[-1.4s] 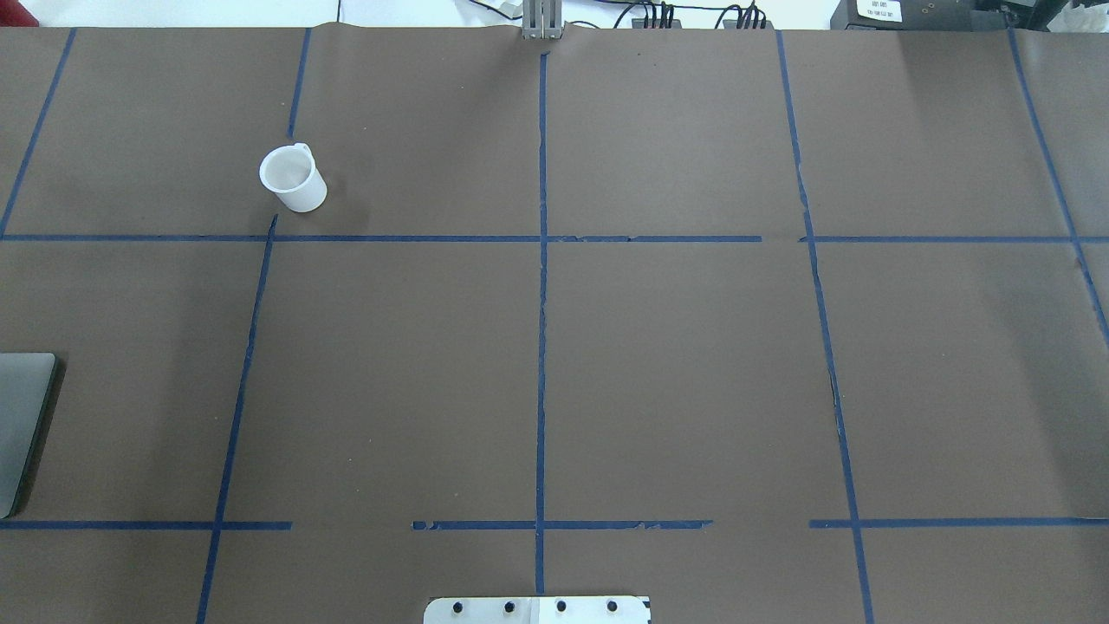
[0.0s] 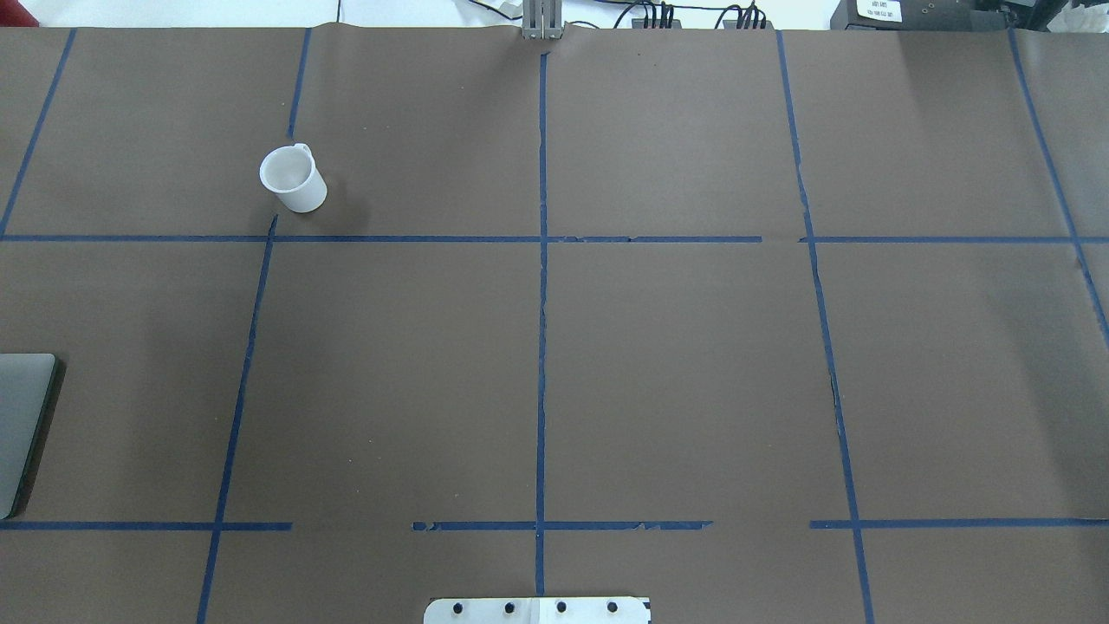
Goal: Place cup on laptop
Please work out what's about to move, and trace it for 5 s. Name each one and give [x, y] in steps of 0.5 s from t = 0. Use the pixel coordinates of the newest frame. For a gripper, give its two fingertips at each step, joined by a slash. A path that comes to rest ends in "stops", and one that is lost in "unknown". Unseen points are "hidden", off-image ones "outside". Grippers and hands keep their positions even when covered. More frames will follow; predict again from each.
white cup with handle: [293, 177] [293, 177] [293, 177] [293, 177] [293, 177] [289, 185] [261, 169] [177, 149] hidden hidden hidden
robot's left gripper: outside [75, 108]/[138, 117] [200, 99]/[260, 102] [257, 127]/[313, 129] [271, 162]/[326, 166] [288, 171]/[322, 174] [280, 150]/[290, 150] [186, 130]/[196, 130] [5, 160]/[16, 162] outside outside

